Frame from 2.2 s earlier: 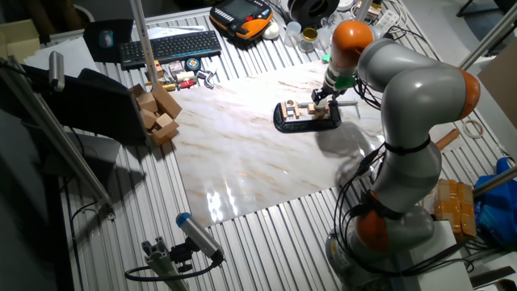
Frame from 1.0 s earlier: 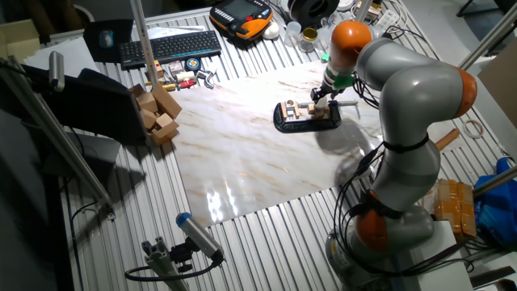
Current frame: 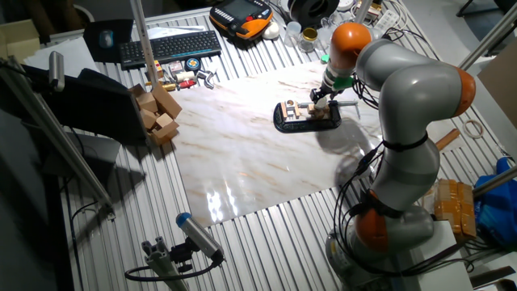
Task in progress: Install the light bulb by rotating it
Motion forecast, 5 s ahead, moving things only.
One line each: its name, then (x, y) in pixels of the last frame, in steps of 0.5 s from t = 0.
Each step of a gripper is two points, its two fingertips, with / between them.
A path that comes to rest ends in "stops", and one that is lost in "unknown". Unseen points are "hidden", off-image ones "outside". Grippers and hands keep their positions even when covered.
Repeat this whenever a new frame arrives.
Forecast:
white light bulb: (321, 103) (321, 103) (321, 103) (321, 103) (322, 103) (322, 101) (322, 99) (321, 97) (317, 96) (311, 98) (310, 99)
gripper: (314, 103)/(328, 99) (313, 103)/(327, 99) (313, 103)/(326, 100) (314, 103)/(325, 100) (314, 102)/(325, 100) (315, 102)/(325, 99) (315, 99)/(325, 96) (315, 96)/(324, 94) (309, 96)/(320, 94) (305, 99)/(315, 97) (305, 99)/(315, 97)

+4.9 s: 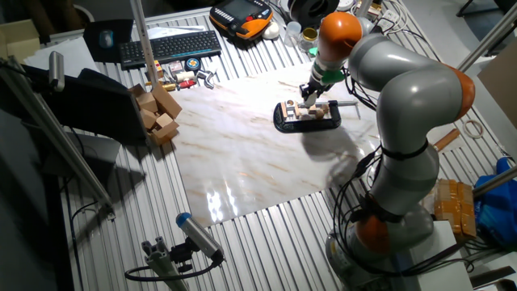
white light bulb: (310, 99) (310, 99) (308, 98) (303, 97) (299, 96) (297, 97) stops
gripper: (305, 99)/(314, 97) (305, 100)/(315, 97) (304, 100)/(314, 97) (300, 98)/(310, 95) (293, 97)/(303, 94) (290, 97)/(299, 94) stops

